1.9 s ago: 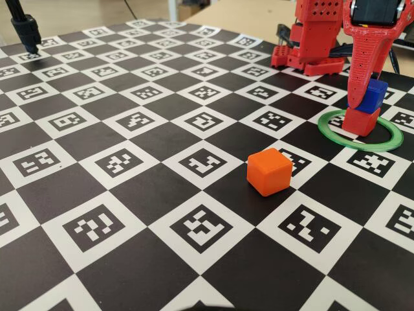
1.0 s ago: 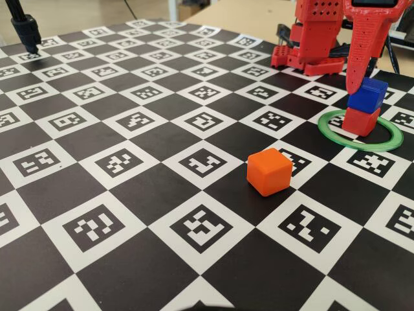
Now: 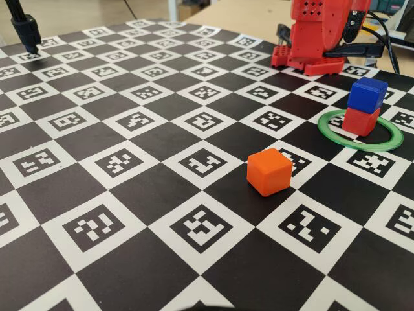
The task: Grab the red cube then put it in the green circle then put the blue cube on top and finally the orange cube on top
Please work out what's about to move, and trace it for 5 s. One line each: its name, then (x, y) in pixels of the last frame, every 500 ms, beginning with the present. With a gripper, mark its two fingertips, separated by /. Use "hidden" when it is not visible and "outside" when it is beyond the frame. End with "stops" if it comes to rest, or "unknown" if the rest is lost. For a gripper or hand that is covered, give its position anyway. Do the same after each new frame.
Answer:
orange cube: (269, 172) (269, 172) (269, 172) (269, 172) (269, 172) (269, 172) (269, 172) (269, 172) (273, 171) (282, 165) (290, 153)
red robot gripper: (328, 51)/(349, 42) (291, 112)/(325, 91) (264, 156)/(307, 127) (253, 173)/(299, 143) (241, 190)/(290, 158) (232, 194)/(287, 165) (226, 191)/(289, 167) (224, 191)/(291, 169) (237, 190)/(292, 170) (260, 183)/(295, 162) (269, 174)/(303, 149)

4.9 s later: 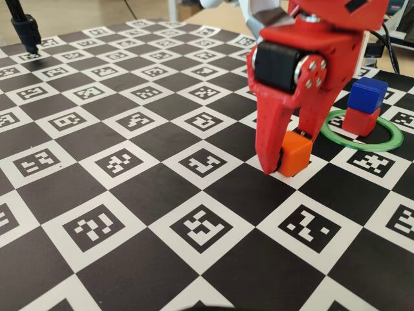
orange cube: (290, 153) hidden hidden hidden (387, 0) (389, 16) (390, 37) (388, 54) (383, 62) (377, 64) (373, 66)
red robot gripper: (269, 174)/(303, 149) outside outside outside (374, 5)/(395, 0) (372, 29)/(392, 18) (373, 55)/(391, 38) (374, 72)/(389, 54) (370, 79)/(385, 62) (364, 81)/(380, 64) (359, 83)/(376, 66)

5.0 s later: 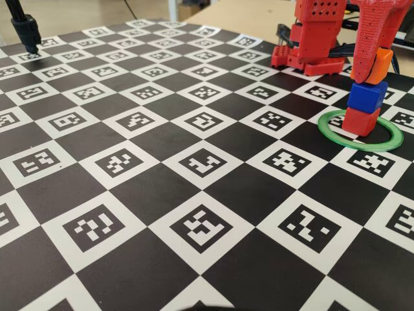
red robot gripper: (359, 83)/(376, 66) (360, 84)/(377, 67) (362, 84)/(378, 67) (364, 84)/(380, 67) (364, 85)/(381, 67) (357, 85)/(379, 67) outside outside (221, 23)/(224, 20) (209, 35)/(209, 33) (210, 57)/(207, 56)

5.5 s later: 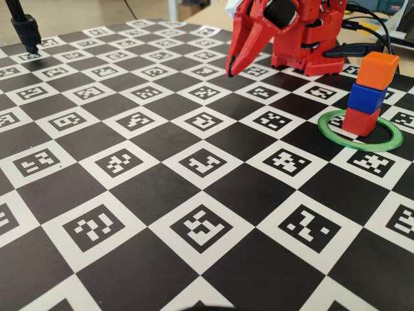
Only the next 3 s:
red robot gripper: (233, 75)/(228, 76) (250, 81)/(245, 82) stops

